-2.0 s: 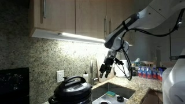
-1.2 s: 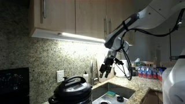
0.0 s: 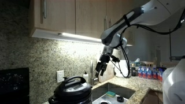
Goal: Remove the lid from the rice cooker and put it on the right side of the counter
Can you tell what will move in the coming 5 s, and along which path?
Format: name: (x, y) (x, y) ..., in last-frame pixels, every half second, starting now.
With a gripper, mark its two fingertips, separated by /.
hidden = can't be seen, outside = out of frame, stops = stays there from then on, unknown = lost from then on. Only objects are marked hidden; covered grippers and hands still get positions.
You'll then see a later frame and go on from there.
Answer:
gripper: (101, 76)/(97, 77) (95, 69)/(90, 70) (86, 70)/(81, 73) (80, 74)/(75, 81) (81, 72)/(75, 79) (79, 77)/(72, 85) (75, 80)/(68, 86) (77, 77)/(71, 83) (80, 76)/(76, 83) (80, 74)/(78, 82) (77, 75)/(75, 83)

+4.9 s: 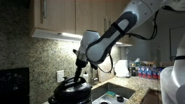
black and steel rice cooker body: (71, 98) (71, 98) (71, 98) (71, 98) (71, 98) (72, 98) (72, 98) (72, 98) (74, 98) (75, 98) (75, 98)
gripper: (78, 74)/(75, 82) (75, 79)/(73, 85) (74, 81)/(73, 83) (74, 83)/(74, 83) (73, 83)/(73, 83) stops

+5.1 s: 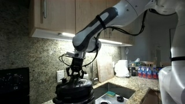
black rice cooker lid: (74, 89) (75, 89) (74, 88) (74, 87) (74, 85) (76, 81) (76, 83) (76, 85) (76, 86) (75, 86) (74, 85)
gripper: (73, 82)/(73, 82) (72, 82)/(73, 82) (70, 80)/(70, 80) (68, 78)/(69, 79) (69, 75)/(69, 76) (71, 70)/(72, 70) (71, 72)/(72, 73) (71, 75)/(71, 76) (72, 77)/(72, 77) (70, 77)/(70, 77) (69, 75)/(69, 76)

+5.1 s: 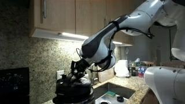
black rice cooker lid: (74, 85) (73, 81) (74, 77) (74, 73) (77, 73) (82, 74) (83, 74) (85, 76) (88, 76) (93, 74) (98, 72)
gripper: (69, 75)/(69, 75) (70, 73)/(70, 73) (70, 68)/(71, 69) (70, 64)/(70, 64) (73, 64)/(73, 64) (79, 66)/(79, 67) (80, 66)/(81, 66) (82, 70)/(82, 70) (85, 69)/(85, 69) (90, 68)/(90, 68) (95, 66)/(95, 66)

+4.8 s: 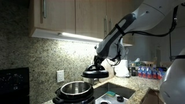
black rice cooker lid: (95, 73) (102, 71) (106, 71) (110, 70) (112, 70) (113, 71) (117, 69) (121, 67) (123, 66) (124, 68) (124, 67)
gripper: (93, 67)/(93, 67) (99, 65)/(99, 66) (106, 65)/(106, 65) (110, 64)/(110, 65) (111, 65)/(111, 65) (111, 66)/(111, 67) (116, 65)/(116, 65) (120, 63)/(120, 63) (121, 63)/(121, 63) (122, 65)/(122, 65) (124, 64)/(124, 64)

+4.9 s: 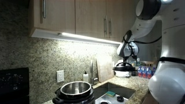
black rice cooker lid: (124, 68) (125, 65) (127, 66) (127, 67) (128, 68) (128, 71) (128, 75) (128, 78) (128, 79) (128, 81) (128, 81)
gripper: (124, 65)/(123, 65) (125, 62)/(125, 63) (128, 63)/(128, 63) (128, 64)/(128, 64) (129, 67)/(129, 67) (130, 66)/(130, 66) (129, 72)/(129, 73) (129, 74)/(129, 74) (130, 75)/(130, 75) (130, 76)/(130, 76) (130, 76)/(129, 77)

